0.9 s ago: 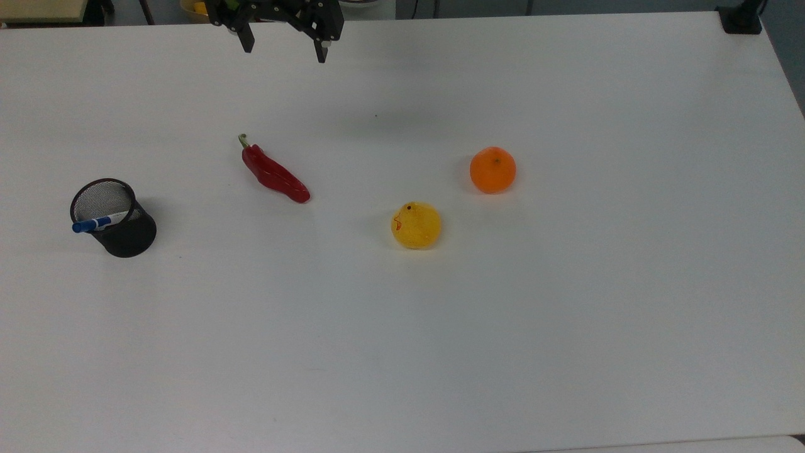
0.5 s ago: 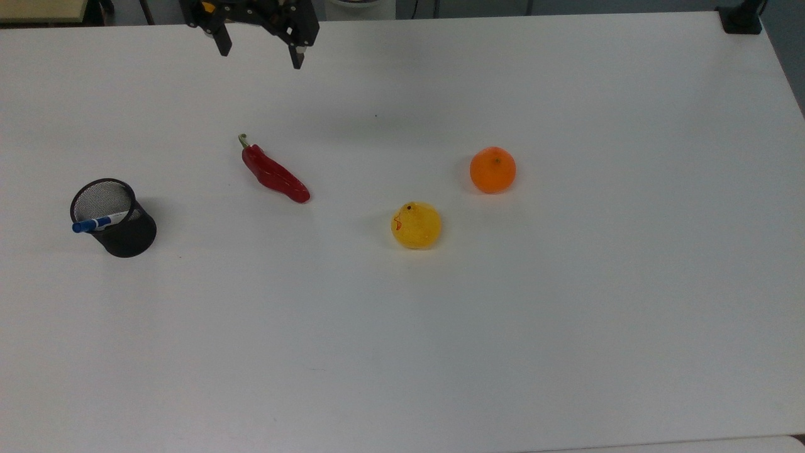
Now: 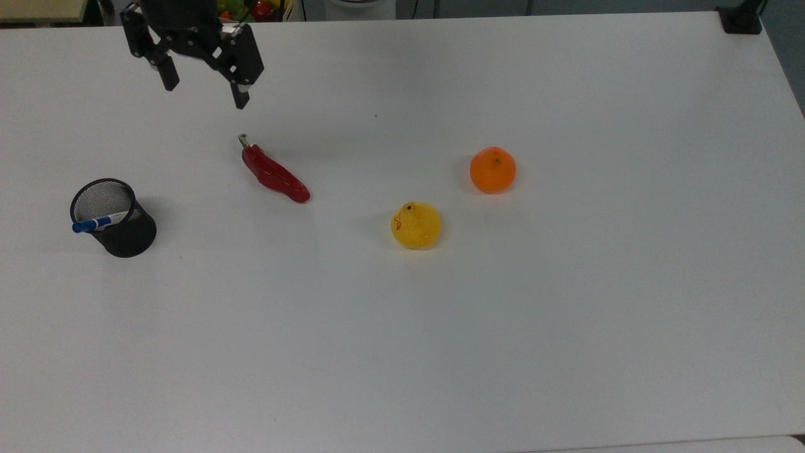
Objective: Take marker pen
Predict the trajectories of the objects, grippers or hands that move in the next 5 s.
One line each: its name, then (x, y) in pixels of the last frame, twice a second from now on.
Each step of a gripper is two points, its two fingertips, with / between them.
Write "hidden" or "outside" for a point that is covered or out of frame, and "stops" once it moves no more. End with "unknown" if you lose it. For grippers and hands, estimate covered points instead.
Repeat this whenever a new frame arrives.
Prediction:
blue and white marker pen: (107, 220) (107, 220) (107, 220) (107, 220) (107, 220) (107, 220) (108, 220) (94, 220) (59, 208) (90, 180) (204, 158)
gripper: (174, 90)/(237, 105) (102, 145)/(161, 167) (59, 189)/(111, 216) (44, 201)/(95, 228) (38, 212)/(90, 240) (64, 229)/(101, 248) (78, 238)/(87, 243) (60, 237)/(69, 242) (7, 223)/(17, 228) (28, 191)/(38, 196) (169, 184)/(180, 187)

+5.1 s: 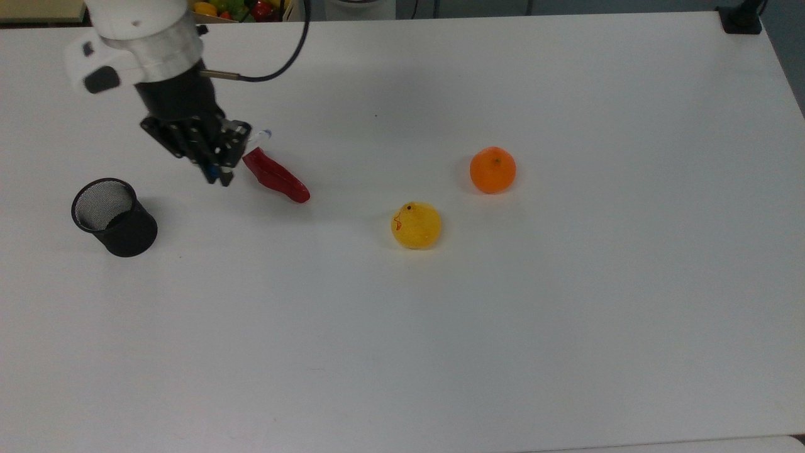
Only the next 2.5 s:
blue and white marker pen: (239, 152) (342, 132) (396, 127) (408, 147) stops
gripper: (215, 179)/(225, 181) (342, 163)/(353, 163) (402, 161)/(412, 160) (415, 167)/(428, 165) (401, 173)/(432, 168) (324, 127)/(385, 128)

